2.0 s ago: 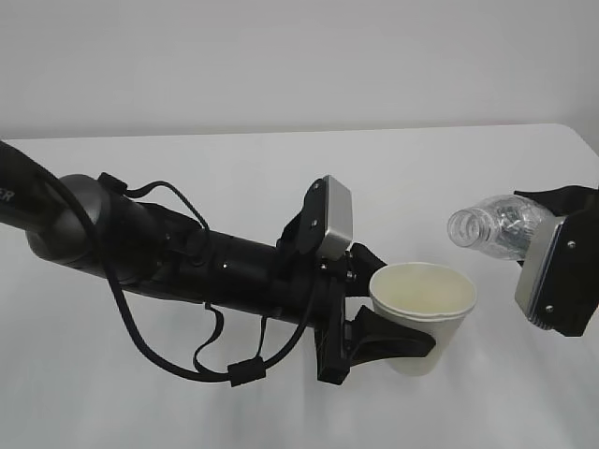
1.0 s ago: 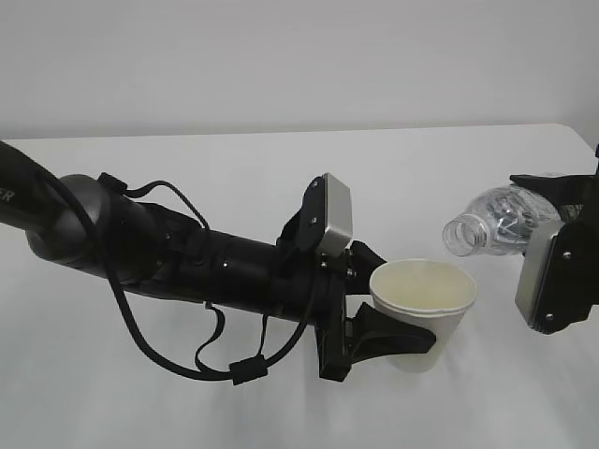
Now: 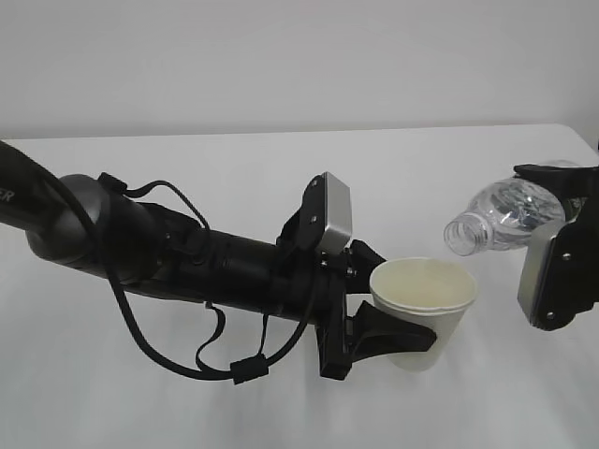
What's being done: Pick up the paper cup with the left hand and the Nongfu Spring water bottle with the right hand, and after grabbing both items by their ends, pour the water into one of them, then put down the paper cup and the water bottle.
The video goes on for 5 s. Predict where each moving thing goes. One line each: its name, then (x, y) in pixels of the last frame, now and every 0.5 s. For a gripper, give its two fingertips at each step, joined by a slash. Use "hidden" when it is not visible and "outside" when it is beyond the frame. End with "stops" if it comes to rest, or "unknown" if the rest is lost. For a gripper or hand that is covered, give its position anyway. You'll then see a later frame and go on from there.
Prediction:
clear water bottle with green label: (526, 209) (526, 206) (525, 203) (525, 200) (524, 199) stops
robot's right gripper: (514, 212)/(523, 172) (515, 207)/(523, 167) (515, 205)/(522, 165) (515, 204)/(522, 164) (513, 200)/(520, 160) (514, 198)/(521, 158) stops

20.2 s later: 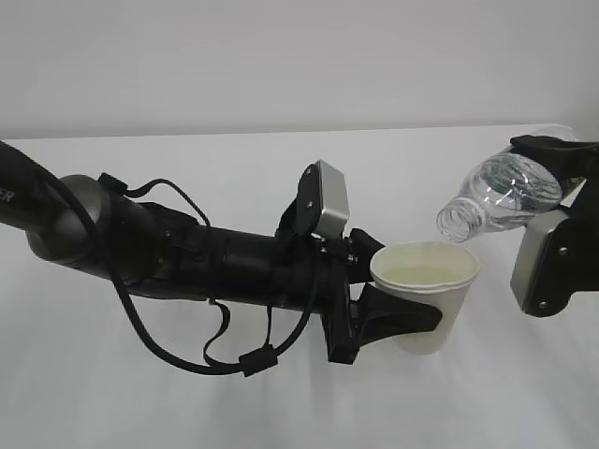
white paper cup: (424, 296) (422, 285) (418, 283) (414, 283) (414, 283) (413, 281) (413, 278) stops
clear water bottle with green label: (519, 184) (526, 173) (536, 149) (547, 124) (549, 127) (550, 166) (550, 204) (529, 192) (509, 188) (498, 191) (496, 194)
robot's left gripper: (417, 272)/(431, 306) (415, 263)/(431, 295) (408, 261)/(425, 292) (405, 262)/(421, 293) (405, 263)/(421, 293) (404, 259)/(421, 289) stops
robot's right gripper: (511, 184)/(522, 144) (505, 182)/(529, 141) (502, 163)/(538, 128) (502, 148)/(543, 121) (503, 143)/(543, 126) (510, 171)/(547, 167) (512, 221)/(548, 221) (491, 205)/(524, 205) (473, 203)/(504, 203) (463, 207)/(493, 207) (458, 207)/(498, 206)

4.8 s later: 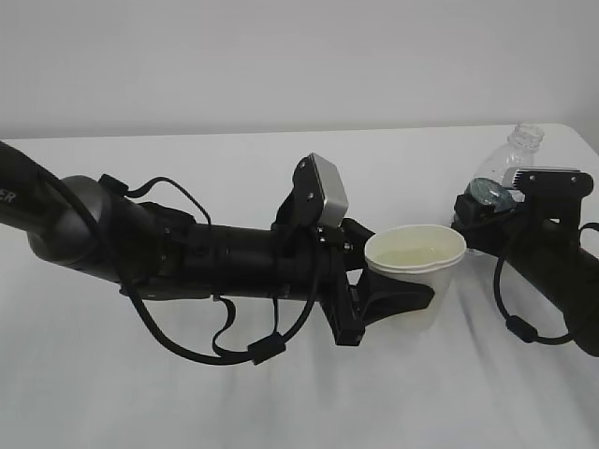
white paper cup: (415, 276) (415, 275) (415, 275) (415, 275) (416, 275) (415, 273) (414, 269) (405, 259) (377, 234) (327, 218) (264, 210)
clear water bottle with green label: (496, 193) (495, 194) (493, 196) (485, 198) (484, 198) (483, 199) (481, 199) stops
robot's left gripper: (406, 256)/(422, 286) (407, 256)/(423, 286) (407, 256)/(423, 285) (407, 255)/(424, 285) (407, 255)/(424, 285) (407, 252)/(424, 281) (406, 251)/(423, 280) (402, 239)/(421, 266) (375, 216)/(394, 239) (320, 202)/(337, 220) (256, 204)/(273, 217)
robot's right gripper: (462, 207)/(493, 206) (456, 205)/(500, 205) (457, 207)/(501, 208) (447, 209)/(490, 206) (448, 206)/(491, 202) (446, 209)/(494, 205) (456, 225)/(506, 221) (485, 221)/(540, 217) (501, 227)/(552, 224) (494, 231)/(545, 227) (494, 231)/(544, 227)

